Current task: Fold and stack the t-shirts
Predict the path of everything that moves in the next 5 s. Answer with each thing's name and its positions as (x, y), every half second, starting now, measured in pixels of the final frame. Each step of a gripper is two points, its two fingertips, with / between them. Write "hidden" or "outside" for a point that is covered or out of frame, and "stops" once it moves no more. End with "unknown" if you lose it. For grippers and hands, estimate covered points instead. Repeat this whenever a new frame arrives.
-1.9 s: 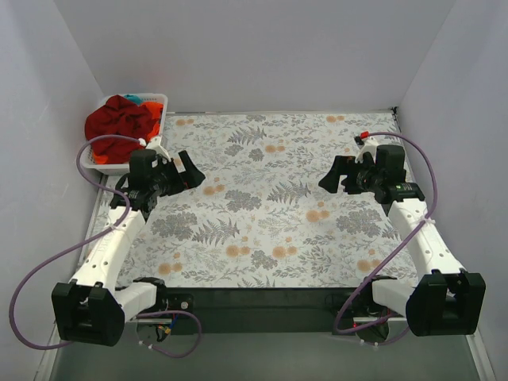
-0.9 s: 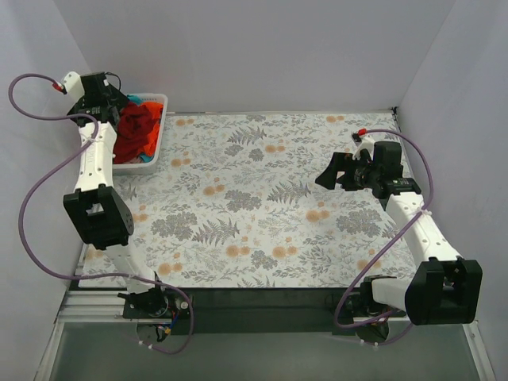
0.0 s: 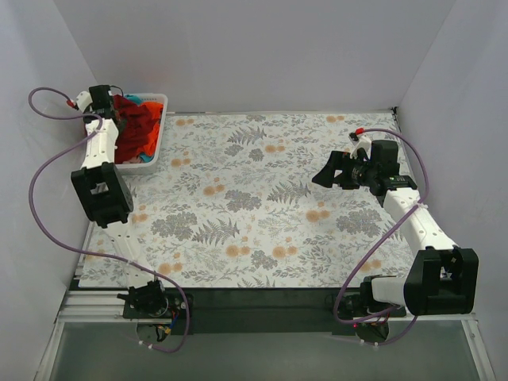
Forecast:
dark red t-shirt: (120, 128) (124, 111) (168, 107) (194, 101) (208, 125) (221, 158) (233, 191) (237, 199) (245, 198) (252, 201) (254, 202)
robot's left gripper: (116, 132)/(117, 130) (103, 80)/(105, 77) (173, 74)/(174, 72) outside (221, 69)/(221, 66) (211, 175)/(228, 159) (188, 201)/(202, 188) (191, 231)/(205, 222) (199, 231)/(201, 231) (183, 206)/(198, 200) (183, 217)/(200, 210)
robot's right gripper: (313, 178)/(331, 179) (314, 176)/(332, 177) (314, 175)/(333, 176) (316, 166)/(335, 167) (317, 164)/(337, 164) (313, 169)/(332, 169) (273, 201)/(291, 197) (249, 223)/(268, 216) (284, 215)/(284, 215) (307, 184)/(326, 183) (278, 221)/(291, 216)

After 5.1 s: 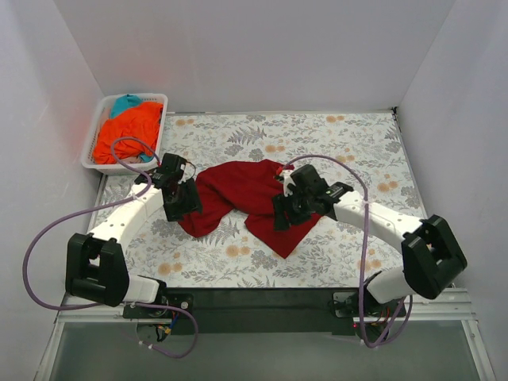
dark red t-shirt: (254, 202) (254, 202) (250, 192) (251, 189) (256, 192) (259, 178) (263, 200) (270, 209) stops
robot's left gripper: (184, 219)/(200, 213) (190, 226)/(204, 221) (185, 212)/(186, 211) (179, 178)/(180, 177) (188, 180)/(189, 179) (183, 155)/(184, 154) (180, 148)/(181, 147) (180, 168)/(190, 161) (199, 204)/(207, 199) (208, 247)/(220, 243) (211, 248)/(225, 246)
robot's right gripper: (274, 228)/(287, 222) (269, 247)/(281, 239) (306, 222)/(306, 222) (332, 197)/(332, 197) (337, 184)/(337, 184) (350, 162)/(350, 162) (390, 152)/(390, 152) (355, 156)/(355, 156) (347, 165)/(347, 165) (348, 171)/(348, 171) (348, 174)/(348, 174)

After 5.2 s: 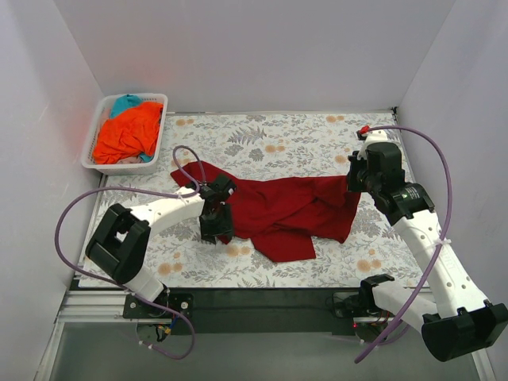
dark red t-shirt: (272, 209) (272, 209) (272, 209) (272, 211) (279, 211) (275, 206) (270, 172) (264, 118) (246, 104) (240, 142) (240, 143)
robot's left gripper: (215, 242)/(229, 239) (220, 239)/(234, 236) (220, 238)/(235, 235) (215, 249)/(227, 247) (222, 229)/(224, 228) (191, 152)/(192, 151) (215, 99)/(217, 98) (167, 18)/(167, 16) (182, 112)/(183, 111) (186, 171)/(186, 170) (186, 178)/(187, 176)
robot's right gripper: (348, 175)/(348, 175) (348, 176)/(348, 176) (348, 177)/(348, 177) (347, 183)/(347, 183) (350, 185)/(350, 185) (397, 142)/(397, 142) (361, 110)/(361, 110) outside (348, 96)/(348, 96) (318, 147)/(325, 148) (307, 141)/(315, 142)

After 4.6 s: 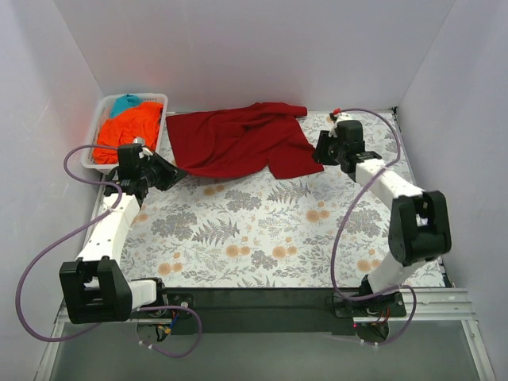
dark red t-shirt: (240, 142) (240, 143) (240, 144) (249, 158) (259, 172) (261, 180) (261, 180) (260, 181) (259, 182) (259, 182) (256, 185)
robot's left gripper: (186, 173)/(187, 172) (186, 178)/(187, 176) (187, 179)/(188, 178) (188, 181)/(189, 180) (188, 212)/(190, 211) (175, 233)/(184, 223) (195, 209)/(199, 205) (204, 204)/(209, 200) (194, 208)/(202, 201) (213, 182)/(223, 175) (215, 189)/(220, 186)
robot's right gripper: (313, 155)/(320, 155) (307, 142)/(316, 143) (310, 159)/(319, 160) (323, 174)/(323, 174) (342, 218)/(342, 218) (329, 216)/(347, 220) (316, 186)/(319, 187) (320, 206)/(321, 206) (302, 212)/(313, 212) (316, 176)/(334, 178) (330, 190)/(330, 190)

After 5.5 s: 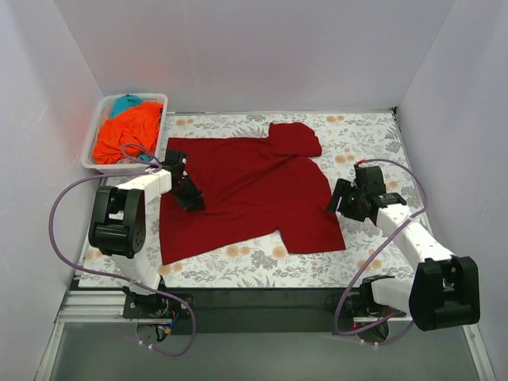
dark red t-shirt: (249, 193) (250, 194) (251, 206) (252, 214) (254, 213) (257, 208) (261, 204) (263, 202) stops
robot's left gripper: (201, 209)/(204, 206) (200, 200)/(209, 193) (199, 201)/(200, 201) (196, 190)/(206, 183) (209, 180)/(220, 173) (209, 180)/(219, 174) (210, 178)/(220, 172) (210, 171)/(220, 165) (267, 198)/(274, 198) (261, 211)/(268, 211) (249, 207)/(251, 206)
robot's right gripper: (328, 208)/(344, 214) (314, 175)/(328, 178) (331, 216)/(331, 216) (329, 196)/(348, 205) (324, 161)/(340, 167) (328, 157)/(331, 158) (325, 123)/(325, 123) (318, 117)/(334, 125) (348, 139)/(363, 148) (344, 177)/(357, 183) (352, 172)/(352, 172)

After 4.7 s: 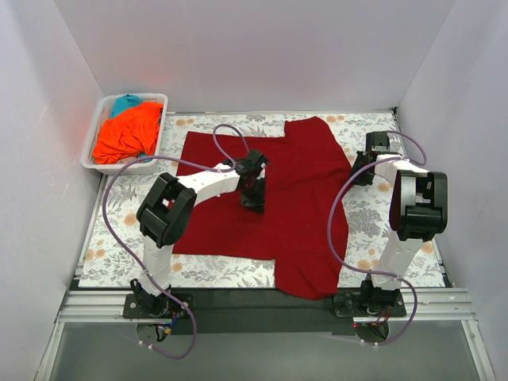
robot's left gripper: (258, 211)/(262, 211) (241, 201)/(243, 200) (252, 201)/(259, 200) (246, 201)/(255, 201) (229, 201)/(238, 199) (205, 201)/(214, 198) (197, 223)/(206, 220) (196, 216)/(206, 211) (218, 149)/(226, 144) (200, 155)/(206, 149) (203, 156)/(209, 150)
robot's right gripper: (351, 181)/(353, 182) (348, 158)/(348, 158) (346, 163)/(351, 165) (332, 181)/(339, 183) (346, 195)/(348, 195) (351, 185)/(361, 187) (335, 213)/(345, 214) (337, 207)/(353, 210) (323, 142)/(332, 144) (314, 137)/(320, 139) (309, 132)/(315, 135)

